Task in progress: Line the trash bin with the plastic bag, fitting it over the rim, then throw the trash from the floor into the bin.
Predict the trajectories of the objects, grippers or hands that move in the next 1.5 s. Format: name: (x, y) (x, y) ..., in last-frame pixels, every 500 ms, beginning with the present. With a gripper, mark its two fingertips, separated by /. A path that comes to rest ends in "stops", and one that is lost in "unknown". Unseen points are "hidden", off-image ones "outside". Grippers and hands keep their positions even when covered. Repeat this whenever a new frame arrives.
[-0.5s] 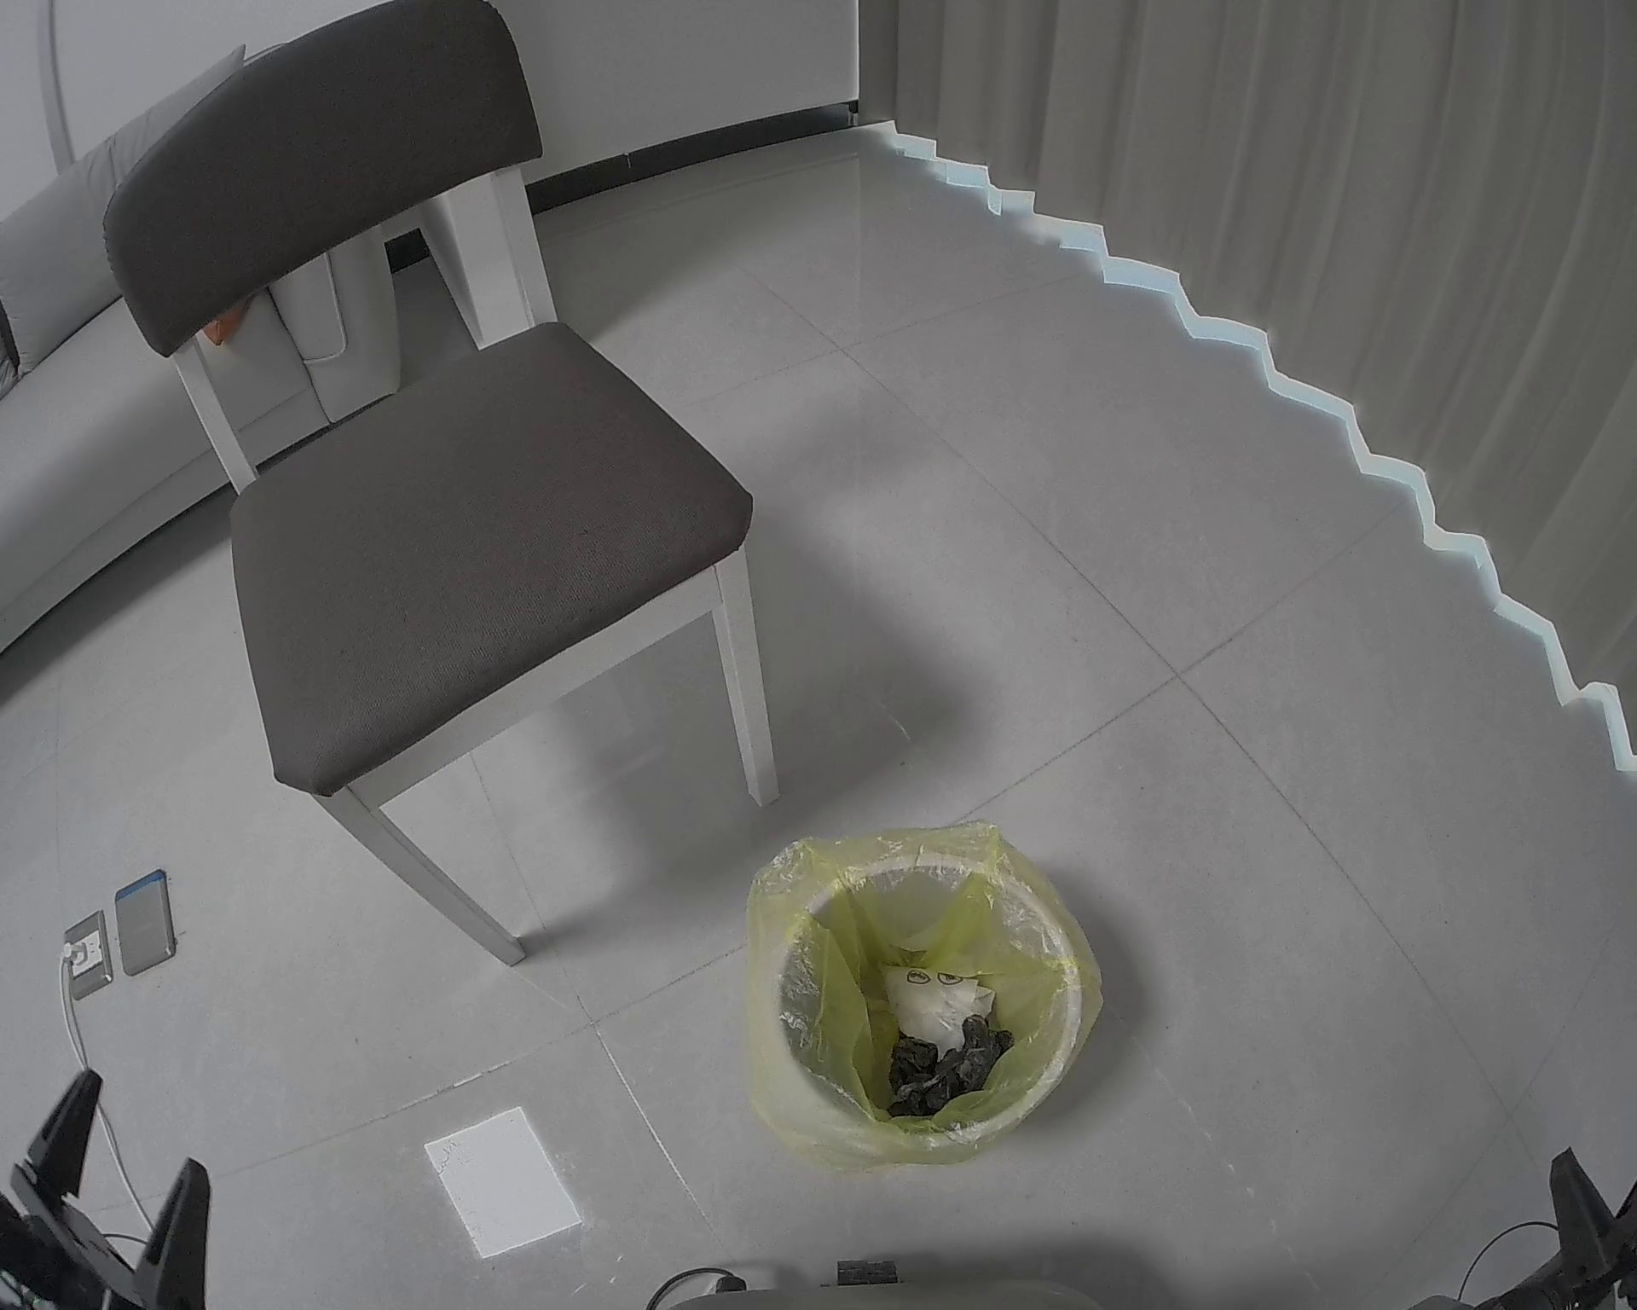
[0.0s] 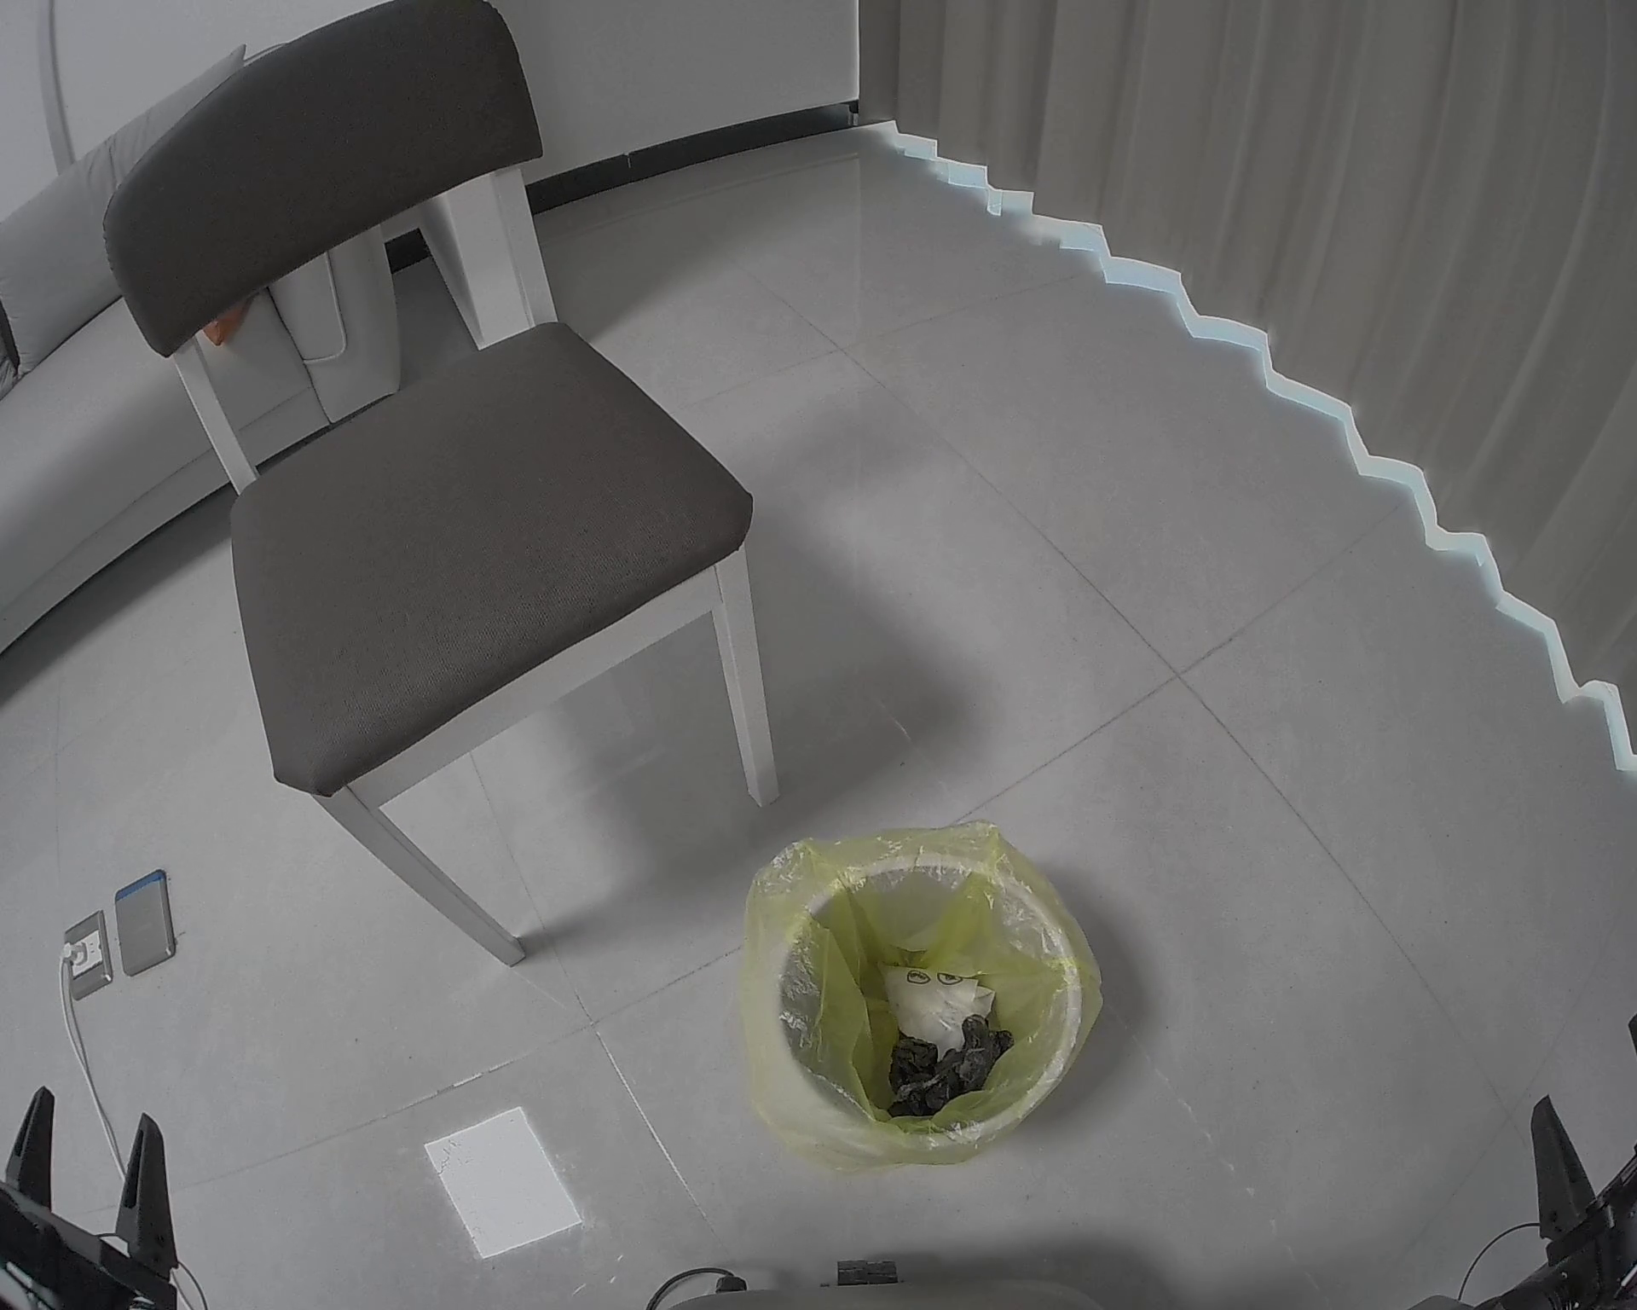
robot's left gripper: (56, 1098)/(159, 1129) (77, 1099)/(187, 1150) stops

